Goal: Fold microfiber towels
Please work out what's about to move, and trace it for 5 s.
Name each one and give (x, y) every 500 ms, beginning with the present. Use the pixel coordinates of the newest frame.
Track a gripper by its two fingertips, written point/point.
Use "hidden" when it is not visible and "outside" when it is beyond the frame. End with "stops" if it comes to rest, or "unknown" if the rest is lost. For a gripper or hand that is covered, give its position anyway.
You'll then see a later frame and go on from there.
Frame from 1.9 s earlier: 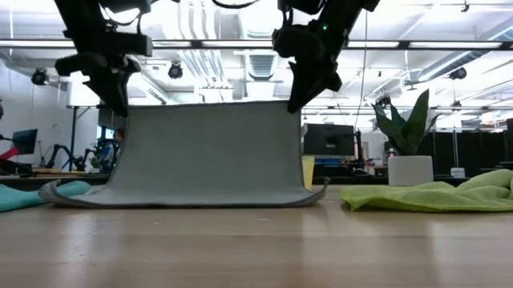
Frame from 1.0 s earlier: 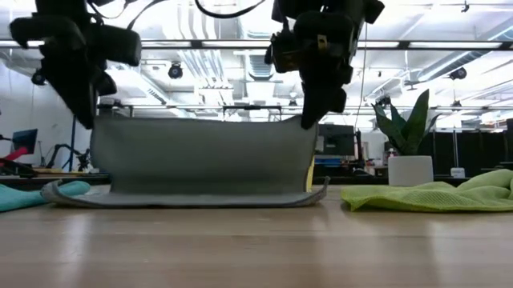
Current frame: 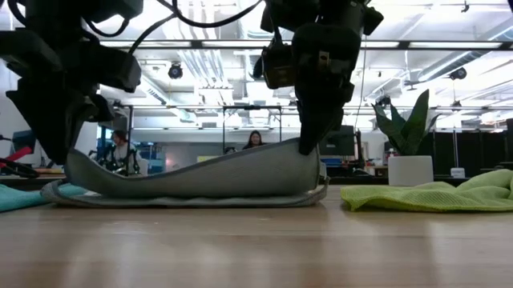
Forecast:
grey microfiber towel: (192, 182) (192, 184) (191, 184) (191, 185) (191, 186) (190, 188) (188, 191) (187, 193) (187, 195) (184, 195) (196, 194)
robot's left gripper: (59, 162)/(59, 162) (55, 163)/(55, 163) (42, 168)/(42, 168) (47, 166)/(47, 166) (45, 167)/(40, 165) (52, 165)/(35, 160) (83, 155)/(72, 153) (135, 167)/(131, 167) (143, 202)/(136, 208) (131, 182)/(123, 187) (126, 143)/(123, 143)
robot's right gripper: (305, 156)/(305, 156) (309, 160)/(309, 160) (306, 159)/(306, 159) (305, 157)/(305, 157) (309, 154)/(309, 155) (306, 153)/(307, 158) (288, 141)/(295, 155) (281, 163)/(288, 166) (276, 195)/(282, 198) (282, 194)/(289, 195) (272, 138)/(278, 142)

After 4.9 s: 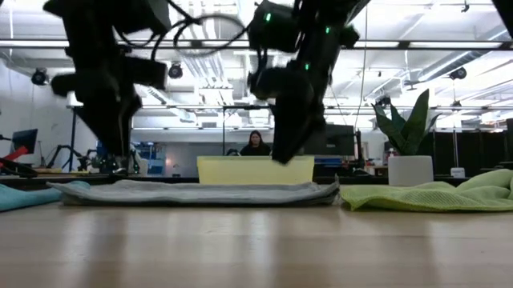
grey microfiber towel: (196, 194) (196, 194) (196, 194) (196, 194) (196, 194) (196, 194) (196, 194) (196, 194) (195, 194) (196, 192) (211, 188)
robot's left gripper: (123, 154)/(119, 155) (159, 98)/(159, 90) (181, 43)/(185, 33) (185, 39)/(190, 27) (191, 33)/(197, 19) (192, 36)/(199, 21) (191, 35)/(198, 19) stops
robot's right gripper: (276, 158)/(281, 161) (279, 102)/(286, 117) (289, 117)/(298, 135) (302, 152)/(311, 168) (307, 173)/(315, 188) (303, 183)/(311, 199) (307, 189)/(313, 202) (308, 190)/(313, 201) (313, 195)/(316, 200) (309, 191)/(309, 191) (295, 156)/(295, 156)

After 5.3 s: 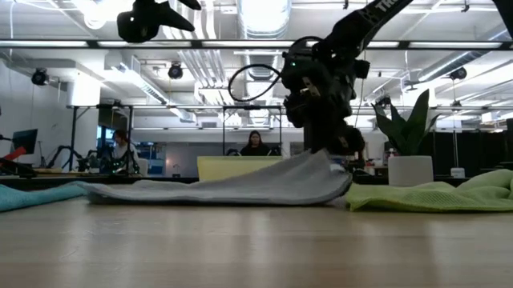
grey microfiber towel: (228, 186) (263, 175) (252, 175) (225, 178) (185, 171) (178, 177) (175, 179) (177, 178) (182, 175) (180, 176) (172, 182)
robot's left gripper: (193, 29)/(198, 12) outside outside outside outside outside stops
robot's right gripper: (319, 156)/(319, 156) (308, 119)/(308, 119) (270, 123)/(270, 123) (226, 120)/(226, 120) (151, 113)/(151, 113) (153, 138)/(153, 138) (174, 145)/(174, 145) (192, 135)/(192, 135) (207, 119)/(207, 119) (189, 136)/(189, 136) (169, 121)/(169, 122)

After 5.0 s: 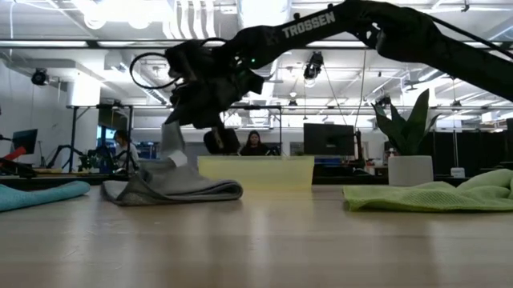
robot's right gripper: (169, 121)/(169, 122) (194, 112)/(194, 112) (195, 106)/(195, 106) (164, 116)/(164, 116) (142, 129)/(143, 133) (152, 107)/(161, 127) (202, 136)/(212, 147) (125, 117)/(142, 132) (91, 149)/(124, 167) (93, 179)/(121, 182) (110, 186)/(136, 184)

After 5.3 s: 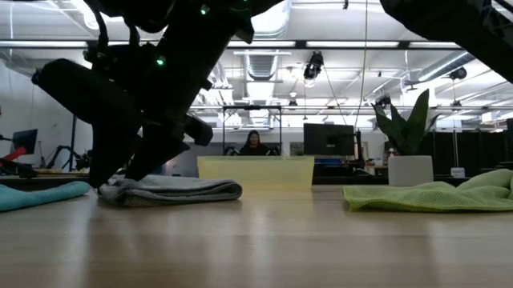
grey microfiber towel: (168, 190) (168, 190) (159, 188) (155, 188) (143, 188) (138, 190) (138, 191) (137, 182) (159, 182) (155, 178) (163, 188)
robot's right gripper: (97, 184)/(127, 182) (114, 202)/(136, 198) (109, 179)/(114, 179) (105, 177)/(109, 177) (95, 178)/(99, 179) (73, 168)/(82, 171) (90, 178)/(91, 178) (117, 150)/(117, 150) (182, 167)/(182, 167) (180, 180)/(180, 180) (184, 168)/(184, 168)

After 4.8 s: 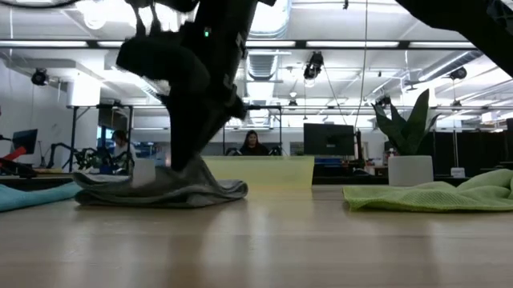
robot's right gripper: (179, 165)/(179, 165) (198, 204)/(201, 203) (170, 120)/(185, 127) (179, 119)/(198, 135) (187, 150)/(202, 169) (195, 179)/(205, 195) (188, 167)/(197, 181) (194, 180)/(204, 194) (191, 188)/(203, 204) (190, 190)/(198, 203) (192, 200)/(199, 209)

